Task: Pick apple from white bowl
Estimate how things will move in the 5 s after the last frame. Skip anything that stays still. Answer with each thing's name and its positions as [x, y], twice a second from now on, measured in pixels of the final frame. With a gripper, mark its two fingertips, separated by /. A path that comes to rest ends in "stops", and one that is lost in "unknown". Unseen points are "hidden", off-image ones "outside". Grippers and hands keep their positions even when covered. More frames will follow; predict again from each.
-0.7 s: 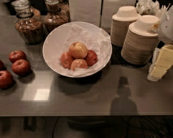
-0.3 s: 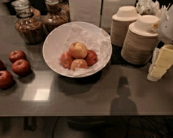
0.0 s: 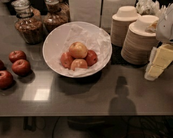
robot gripper with yellow fingers: [149, 78]/[146, 30] [126, 76]/[122, 28] [106, 75]/[103, 28] [93, 74]/[91, 30] [87, 73]/[88, 32] [81, 72]/[85, 34] [74, 70]/[81, 36] [69, 68]/[77, 38] [72, 68]/[80, 40] [76, 69]/[83, 43] [75, 69]/[82, 47]

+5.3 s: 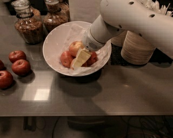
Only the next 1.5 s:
yellow-red apple: [78, 49] [78, 49] [77, 47] [75, 44]
robot gripper with yellow fingers: [75, 68]/[82, 47] [76, 68]/[82, 47] [75, 63]/[81, 44] [75, 56]/[80, 39]

